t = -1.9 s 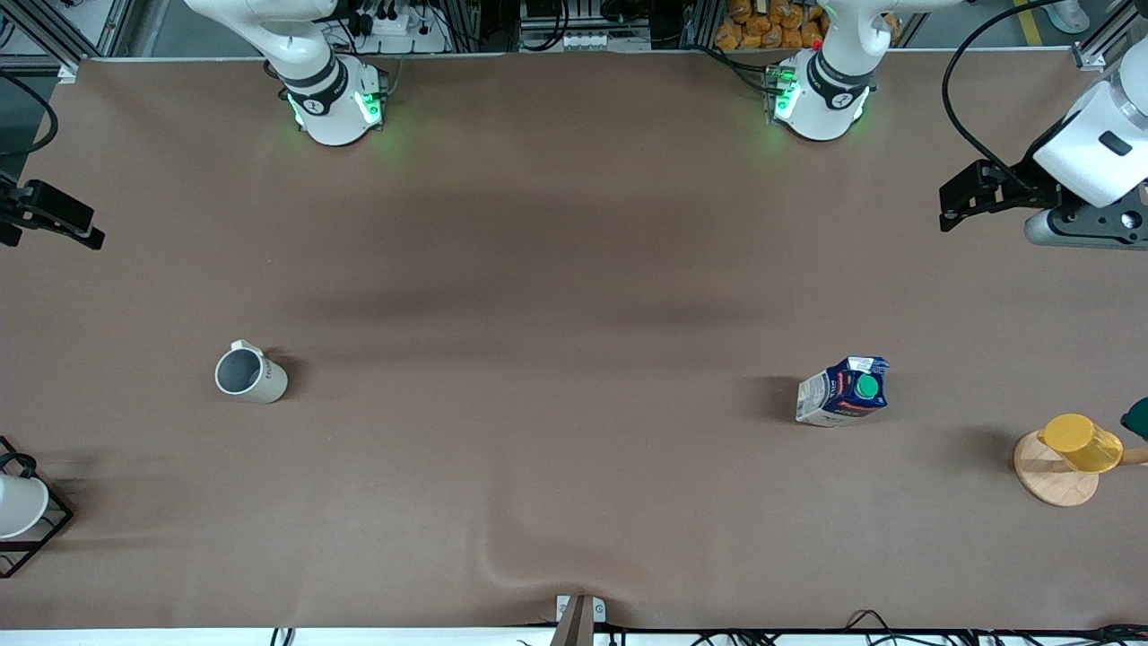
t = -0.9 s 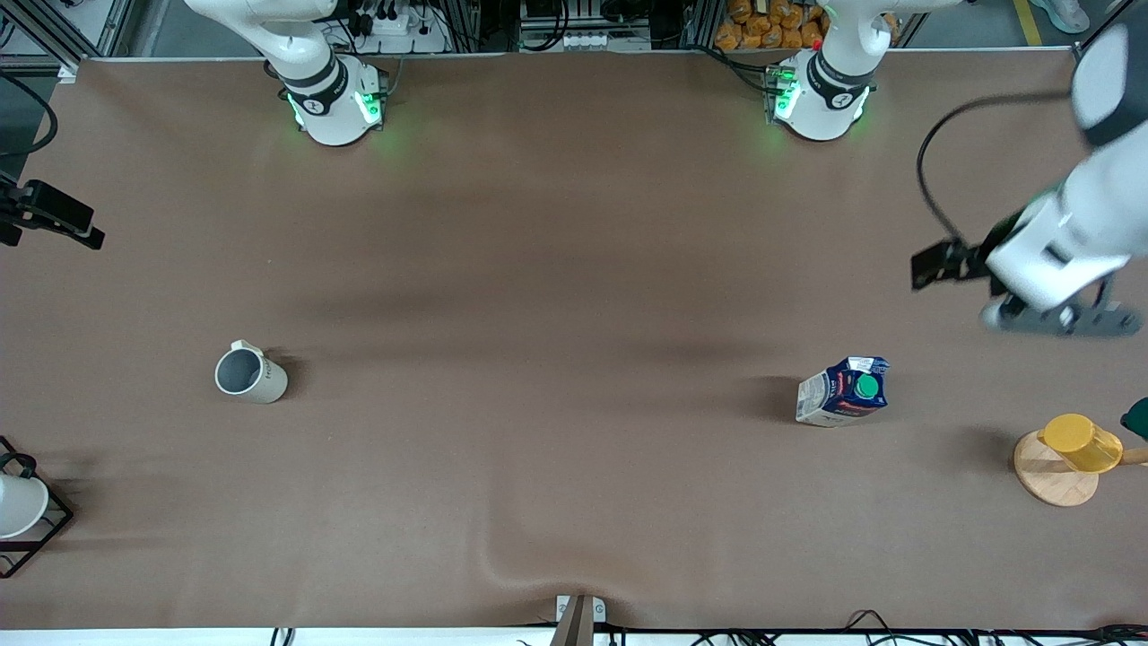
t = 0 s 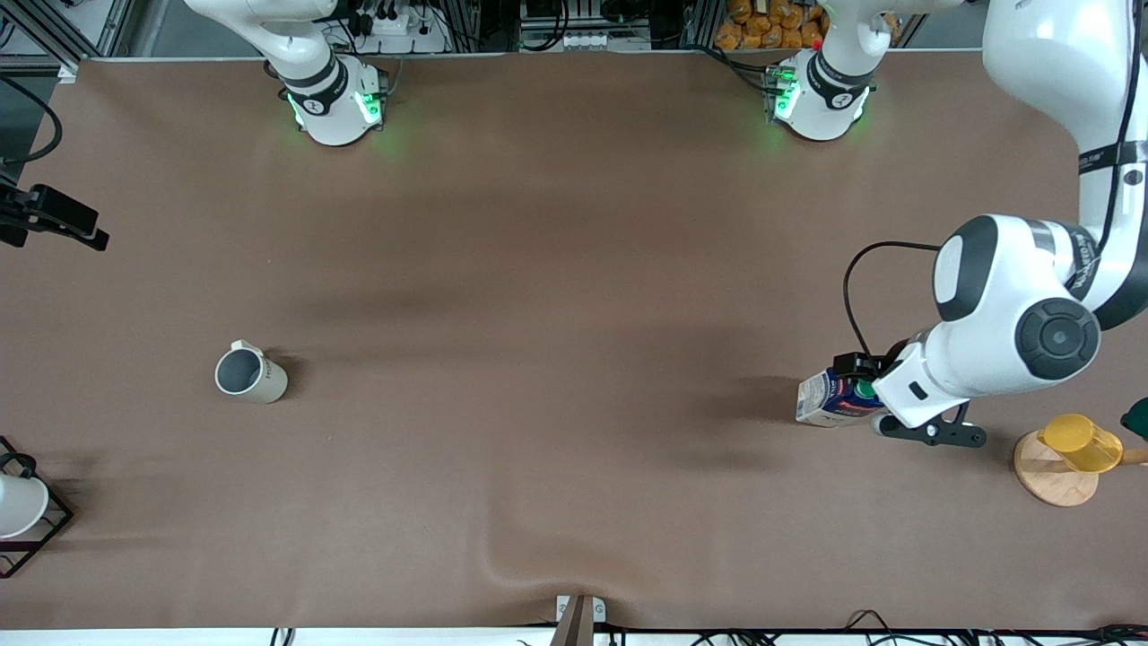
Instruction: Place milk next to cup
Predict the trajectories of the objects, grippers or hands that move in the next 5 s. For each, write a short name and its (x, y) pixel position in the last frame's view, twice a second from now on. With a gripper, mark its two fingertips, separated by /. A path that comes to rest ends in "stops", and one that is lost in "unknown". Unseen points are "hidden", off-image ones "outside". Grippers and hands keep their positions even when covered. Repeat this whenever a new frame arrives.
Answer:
grey mug: (249, 373) (249, 373) (249, 373) (249, 373) (251, 373) (260, 373) (305, 365) (415, 355) (529, 354) (582, 345) (589, 348)
blue and white milk carton: (841, 391) (841, 391) (841, 391) (839, 393) (834, 396) (800, 396) (768, 386) (774, 387) (750, 371) (741, 366) (740, 365)
robot's left gripper: (842, 374)/(901, 381) (836, 377)/(893, 384) (830, 378)/(878, 384) (845, 381)/(867, 384) (850, 386)/(869, 387) (810, 378)/(829, 377) (772, 367)/(790, 365) (782, 369)/(800, 367) (754, 351)/(773, 348) (745, 347)/(764, 343) (746, 346)/(764, 343)
robot's right gripper: (28, 240)/(103, 243) (82, 275)/(147, 279) (144, 339)/(200, 343) (176, 360)/(227, 360) (203, 380)/(243, 379) (227, 378)/(230, 378) (271, 364)/(273, 365) (390, 345)/(392, 346) (518, 339)/(519, 340) (567, 331)/(568, 332) (569, 331)/(579, 341)

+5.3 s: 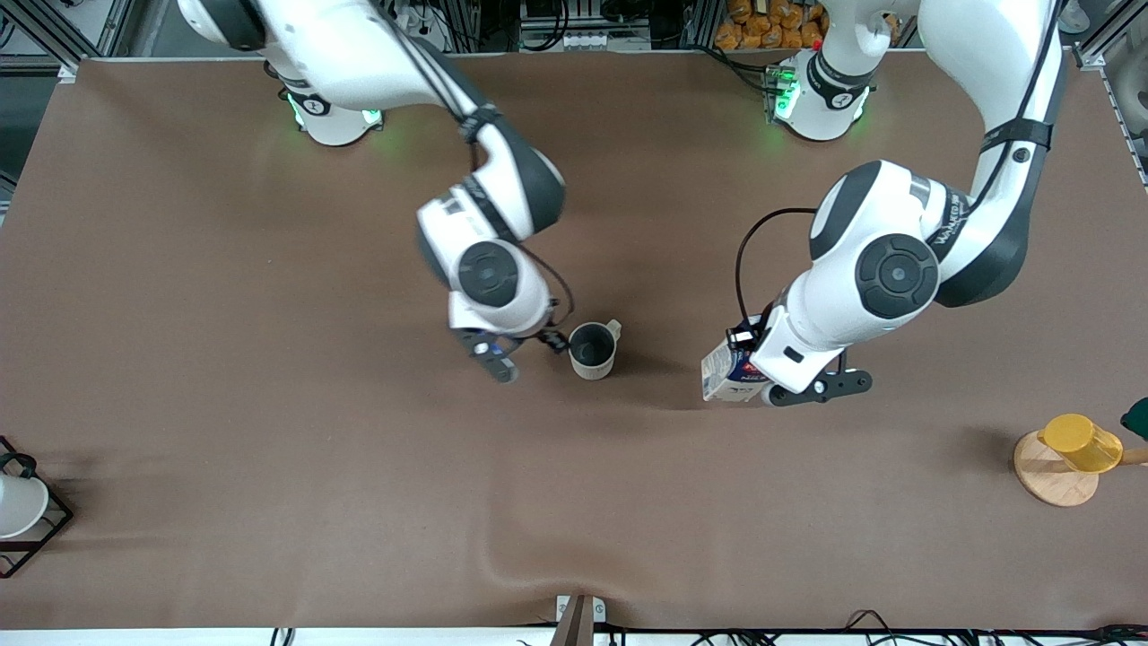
blue and white milk carton: (739, 364) (685, 303) (615, 256) (586, 263) (586, 277) (592, 283) (598, 289) stops
robot's left gripper: (743, 345)/(762, 342) (684, 285)/(703, 283) (601, 229)/(618, 226) (573, 241)/(590, 238) (572, 255)/(588, 252) (587, 274)/(604, 270) (583, 274)/(600, 271) (577, 279)/(607, 271) (562, 279)/(613, 268) (583, 265)/(642, 251) (771, 329)/(837, 313)
robot's right gripper: (525, 311)/(555, 340) (347, 305)/(396, 338) (176, 327)/(232, 343) (119, 321)/(179, 329) (89, 246)/(151, 254) (60, 248)/(126, 257) (10, 259)/(85, 271) (13, 259)/(89, 271) stops

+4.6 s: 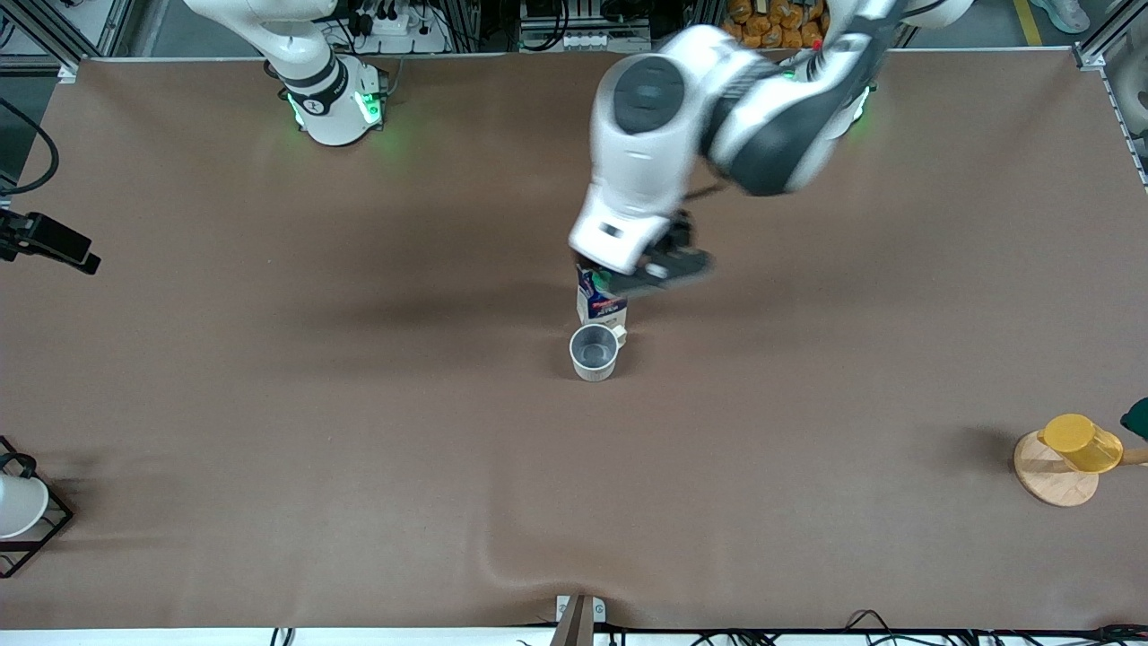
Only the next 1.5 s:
robot's left gripper: (600, 273)/(659, 259) (790, 325)/(858, 311) (944, 235)/(1024, 237) (986, 192)/(1070, 193)

